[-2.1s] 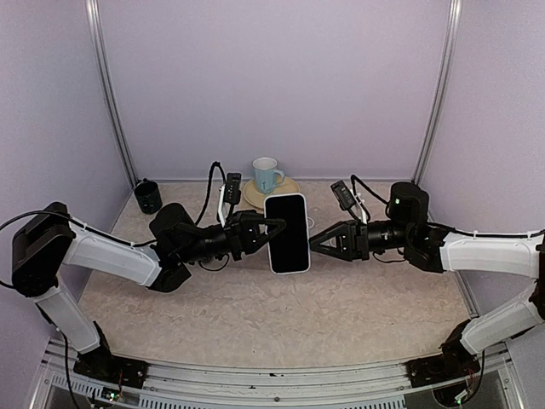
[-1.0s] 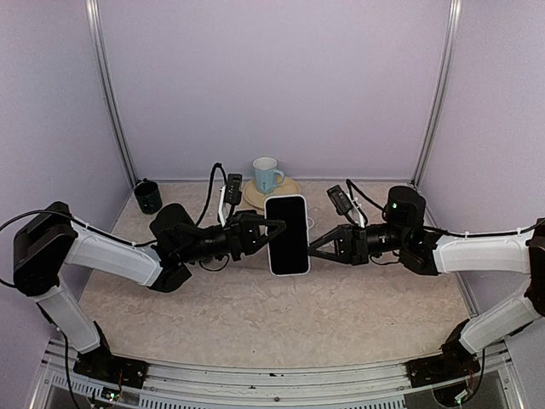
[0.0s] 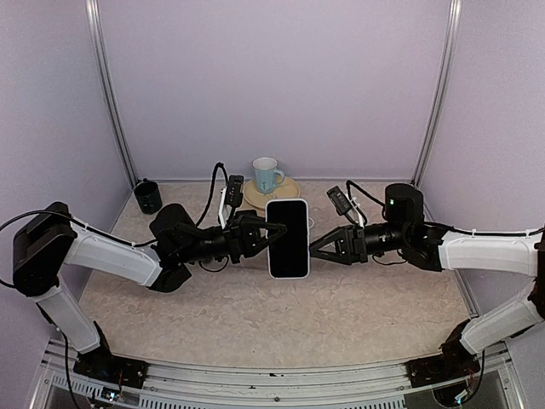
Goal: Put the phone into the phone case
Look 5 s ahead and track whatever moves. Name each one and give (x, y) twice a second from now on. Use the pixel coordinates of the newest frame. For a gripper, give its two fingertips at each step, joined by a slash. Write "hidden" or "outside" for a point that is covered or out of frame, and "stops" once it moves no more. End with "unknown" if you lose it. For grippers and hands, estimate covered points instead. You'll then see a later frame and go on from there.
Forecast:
phone in light blue case: (288, 239) (287, 237) (286, 238) (286, 237) (286, 237) (286, 240) (285, 240) (282, 240) (283, 242) (287, 249) (289, 253)
robot's left gripper: (285, 226)/(285, 228) (285, 225)/(285, 227) (283, 225)/(284, 226) (283, 224)/(283, 226) (283, 225)/(284, 226) (283, 227)/(283, 228) (282, 226)/(283, 227) (277, 227)/(278, 228) (278, 228)/(279, 229) (285, 238)/(285, 238) (287, 241)/(288, 242)
robot's right gripper: (309, 253)/(308, 250) (309, 252)/(309, 249) (315, 244)/(315, 237) (307, 248)/(309, 244) (305, 250)/(305, 249) (306, 255)/(306, 254) (307, 252)/(307, 252) (311, 239)/(311, 239) (303, 253)/(306, 248) (299, 255)/(300, 251) (297, 254)/(297, 254)

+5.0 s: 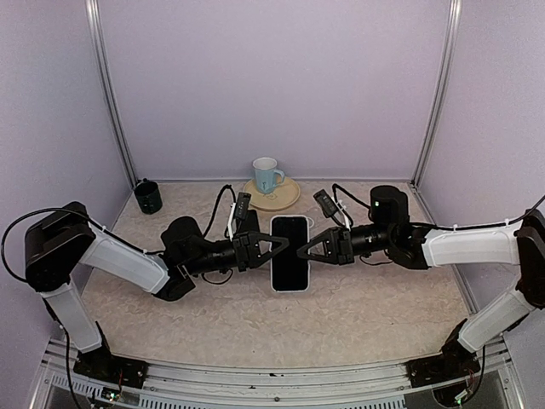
phone in light blue case: (290, 253) (305, 254) (327, 268) (336, 283) (336, 285) (339, 288) stops
robot's left gripper: (287, 241)/(288, 242) (281, 231)/(289, 236) (266, 223)/(283, 228) (262, 226)/(281, 231) (260, 228)/(279, 233) (259, 227)/(278, 233) (258, 227)/(278, 231) (241, 212)/(270, 211) (232, 215)/(264, 212) (228, 223)/(259, 219) (205, 235)/(236, 230)
robot's right gripper: (297, 254)/(297, 254) (310, 253)/(310, 253) (332, 270)/(333, 271) (342, 281)/(344, 282) (342, 281)/(344, 283) (345, 282)/(350, 284) (347, 276)/(356, 279) (354, 237)/(368, 239) (361, 222)/(383, 223) (358, 223)/(381, 223) (350, 231)/(376, 230)

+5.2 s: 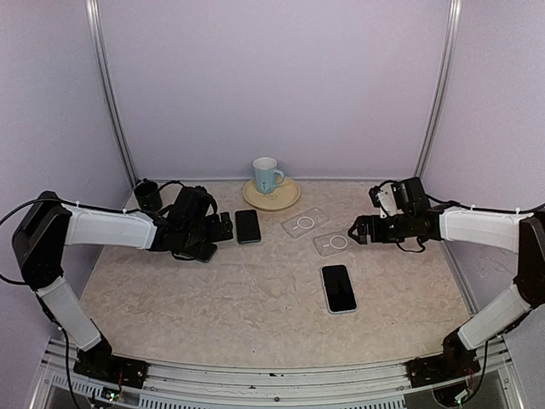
black phone: (193, 248) (193, 248) (193, 248) (193, 248) (199, 250) (210, 254) (227, 262) (238, 267) stops
robot's left gripper: (200, 231)/(230, 225) (172, 239)/(201, 228) (162, 233)/(188, 221) (169, 238)/(194, 229) (178, 236)/(202, 227) (195, 239)/(219, 232) (210, 246)/(233, 240) (218, 256)/(242, 249) stops
robot's right gripper: (349, 233)/(375, 233) (328, 235)/(353, 233) (285, 251)/(308, 241) (278, 258)/(301, 247) (278, 262)/(298, 245) (268, 270)/(285, 245) (253, 277)/(267, 251) (247, 291)/(261, 264) (250, 291)/(262, 263) (254, 289)/(266, 263) (246, 284)/(258, 260)

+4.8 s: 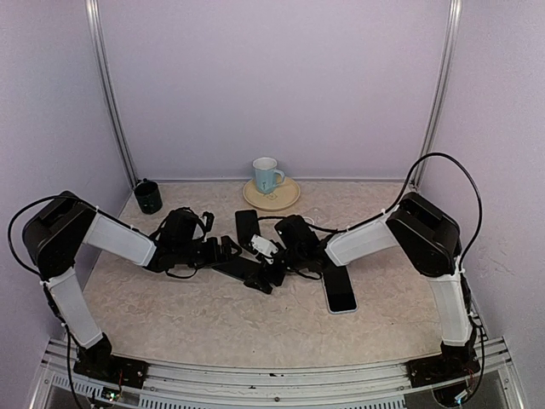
black phone: (240, 268) (241, 269) (242, 269) (253, 268) (256, 259) (261, 257) (263, 255) (264, 252) (261, 252) (254, 245) (249, 240)
robot's left gripper: (217, 257)/(240, 251) (217, 257)/(240, 251) (215, 258)/(239, 252) (216, 257)/(239, 250) (232, 249)/(249, 242) (247, 252)/(257, 247) (252, 253)/(255, 251) (256, 250)/(256, 250) (251, 250)/(251, 250) (243, 240)/(244, 239) (239, 239)/(240, 238)
robot's right gripper: (246, 285)/(259, 260) (246, 281)/(257, 261) (248, 283)/(257, 264) (260, 284)/(270, 263) (266, 280)/(275, 256) (271, 275)/(280, 248) (271, 275)/(281, 248) (273, 274)/(283, 247) (287, 240)/(310, 210) (332, 212)/(359, 204) (350, 214)/(368, 214)

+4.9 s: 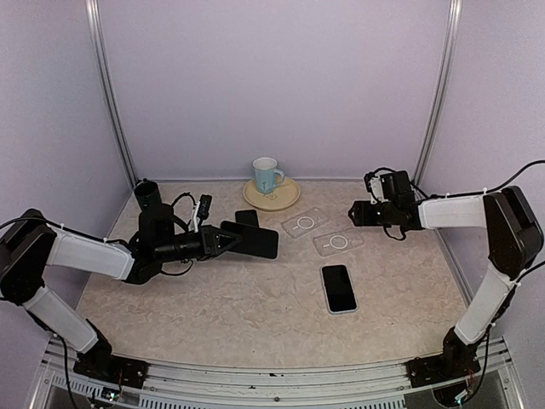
black phone: (249, 239) (251, 241) (253, 241) (252, 243) (253, 246) (251, 244) (242, 230) (230, 234) (227, 238) (225, 241) (230, 252)
clear phone case: (338, 242) (338, 242) (338, 242) (338, 242) (334, 240) (326, 238) (299, 248) (278, 266) (270, 274) (264, 281) (261, 285)
robot's left gripper: (239, 239)/(240, 238) (241, 240)/(242, 240) (243, 240)/(244, 240) (243, 242)/(244, 241) (244, 245)/(245, 244) (243, 242)/(244, 241) (238, 232)/(239, 230) (221, 234)/(222, 232) (217, 237)/(219, 235) (217, 238)/(218, 237) (218, 248)/(219, 247)
robot's right gripper: (350, 213)/(368, 213) (350, 228)/(365, 228) (351, 232)/(362, 232) (356, 235)/(361, 235) (356, 236)/(356, 236) (349, 233)/(349, 233) (325, 239)/(325, 239) (303, 260)/(304, 260) (291, 268)/(294, 268) (284, 274)/(292, 274) (276, 278)/(295, 277)

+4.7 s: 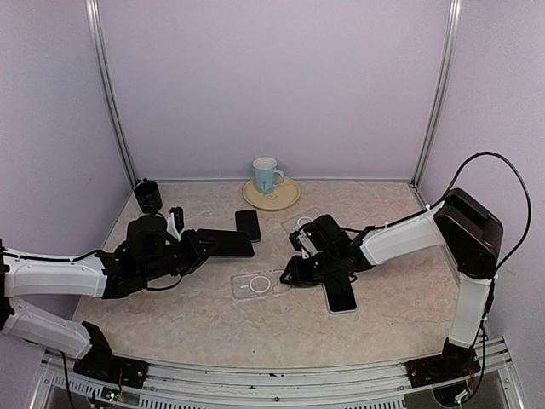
black phone: (224, 243) (235, 260) (246, 276) (253, 273) (255, 273) (257, 273) (260, 273) (261, 274) (261, 275) (262, 273) (263, 270)
robot's left gripper: (217, 243)/(218, 242) (223, 254)/(224, 253) (240, 275)/(241, 274) (247, 272)/(248, 271) (248, 272)/(249, 271) (250, 273)/(251, 272) (255, 273)/(256, 271) (255, 273)/(256, 271) (253, 275)/(254, 273) (255, 272)/(257, 271) (256, 271)/(258, 270)
robot's right gripper: (281, 281)/(289, 281) (276, 264)/(300, 261) (284, 258)/(305, 255) (280, 267)/(297, 267) (275, 275)/(291, 275) (274, 281)/(291, 281) (273, 282)/(290, 282) stops

